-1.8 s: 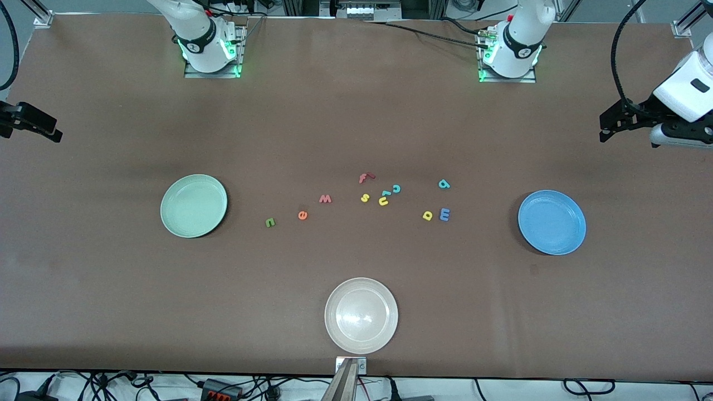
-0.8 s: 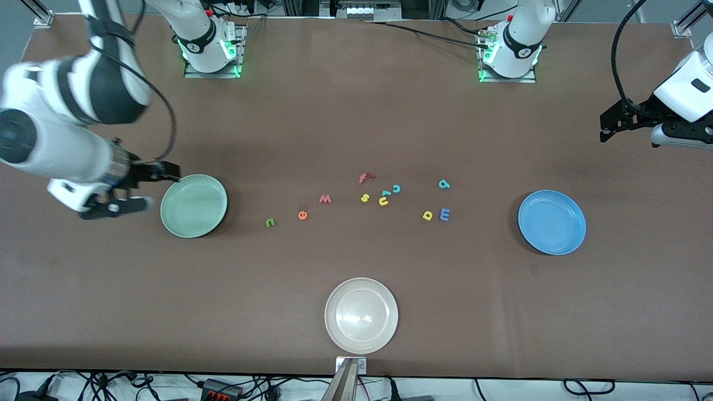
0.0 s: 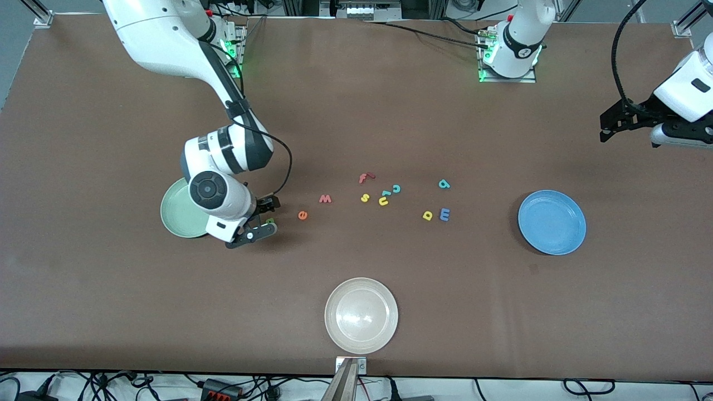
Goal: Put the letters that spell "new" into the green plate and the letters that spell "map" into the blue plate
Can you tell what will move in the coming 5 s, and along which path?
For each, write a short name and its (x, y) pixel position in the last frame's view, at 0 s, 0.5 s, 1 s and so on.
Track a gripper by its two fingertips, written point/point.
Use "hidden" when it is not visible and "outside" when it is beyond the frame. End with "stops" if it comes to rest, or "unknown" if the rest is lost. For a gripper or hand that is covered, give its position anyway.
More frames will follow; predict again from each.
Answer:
green letter n: (270, 223) hidden hidden hidden hidden hidden hidden (188, 196) (188, 196) hidden hidden
robot's left gripper: (603, 139)/(650, 144) (602, 139)/(649, 144) (601, 139)/(649, 144) (601, 139)/(649, 144) (601, 139)/(649, 144) (601, 139)/(649, 144) (601, 139)/(649, 144) (601, 139)/(648, 144) (601, 139)/(648, 144) (592, 139)/(637, 144) (532, 158)/(570, 169)
robot's right gripper: (243, 220)/(271, 209) (254, 224)/(275, 216) (264, 224)/(282, 217) (264, 226)/(280, 219) (264, 226)/(272, 223) (196, 214)/(204, 213) (185, 197)/(193, 196) (170, 196)/(193, 196) (159, 211)/(192, 209) (223, 213)/(254, 209) (261, 214)/(291, 215)

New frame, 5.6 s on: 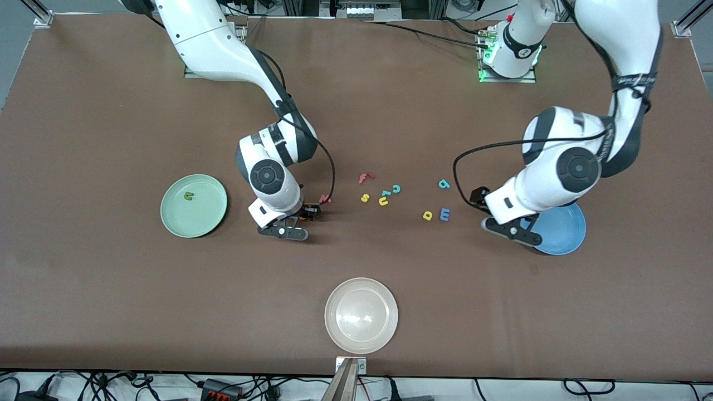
blue letter m: (444, 214) (444, 214) hidden hidden hidden hidden hidden hidden (547, 225) stops
robot's left gripper: (476, 205)/(508, 216) (446, 211)/(475, 219) (434, 213)/(457, 220) (435, 212)/(457, 218) (443, 214)/(451, 216) (482, 210)/(491, 212) (541, 218)/(551, 219) (528, 218)/(555, 225) (467, 216)/(499, 225) (424, 208)/(451, 220) (416, 211)/(437, 221)
robot's right gripper: (287, 215)/(311, 218) (294, 216)/(307, 218) (294, 216)/(307, 218) (297, 217)/(305, 218) (261, 222)/(270, 222) (198, 202)/(208, 202) (196, 191)/(204, 191) (188, 195)/(212, 195) (226, 199)/(256, 189) (256, 200)/(275, 176) (295, 207)/(301, 179)

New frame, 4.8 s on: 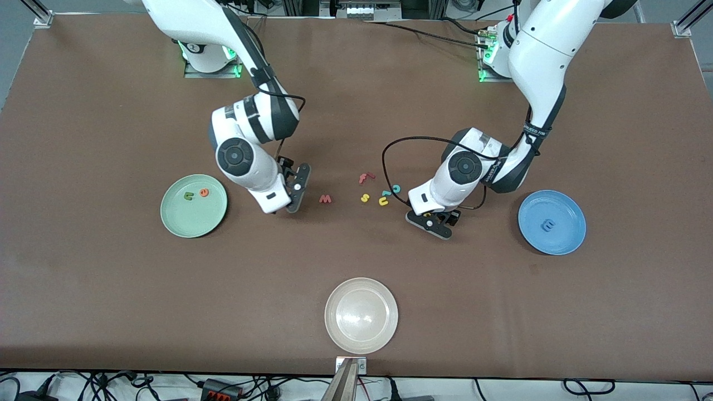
red letter w: (325, 199) (325, 199) hidden hidden hidden hidden hidden hidden hidden hidden (205, 209)
robot's left gripper: (415, 209)/(440, 222) (423, 215)/(433, 219) (427, 214)/(434, 218) (488, 214)/(497, 218) (538, 215)/(546, 218) (519, 207)/(545, 219) (464, 190)/(495, 190) (442, 192)/(466, 179) (439, 188)/(453, 177) (439, 186)/(449, 179) (440, 186)/(446, 182)
robot's right gripper: (277, 204)/(288, 176) (314, 207)/(317, 179) (324, 211)/(325, 184) (326, 207)/(326, 185) (326, 206)/(326, 189) (323, 204)/(323, 196) (260, 217)/(263, 209) (208, 210)/(214, 204) (193, 211)/(199, 205) (197, 211)/(203, 206) (192, 221)/(210, 208)

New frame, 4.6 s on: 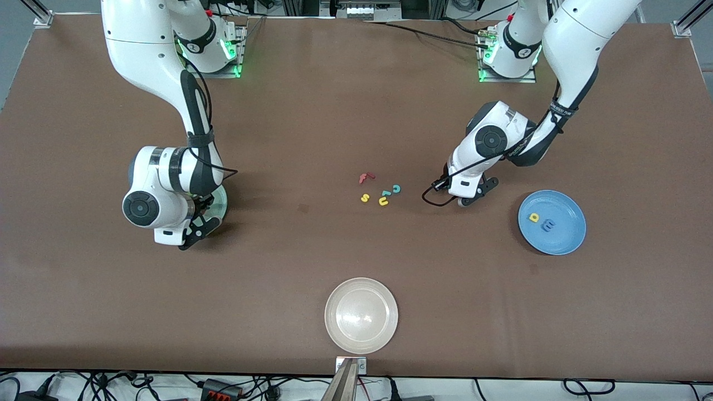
robot's left gripper: (439, 186)/(447, 180) (442, 187)/(448, 183) (481, 191)/(490, 187) (546, 199)/(555, 198) (547, 199)/(558, 200) (544, 204)/(576, 207) (568, 197)/(608, 204) (589, 172)/(633, 178) (603, 148)/(649, 151) (593, 141)/(639, 145) (595, 142)/(641, 146)
robot's right gripper: (198, 212)/(206, 207) (182, 224)/(205, 207) (159, 221)/(190, 206) (173, 216)/(206, 213) (135, 193)/(170, 197) (43, 177)/(84, 182) (11, 157)/(55, 163) (27, 145)/(69, 150) (34, 127)/(77, 130) (42, 122)/(84, 124) (38, 121)/(81, 123)

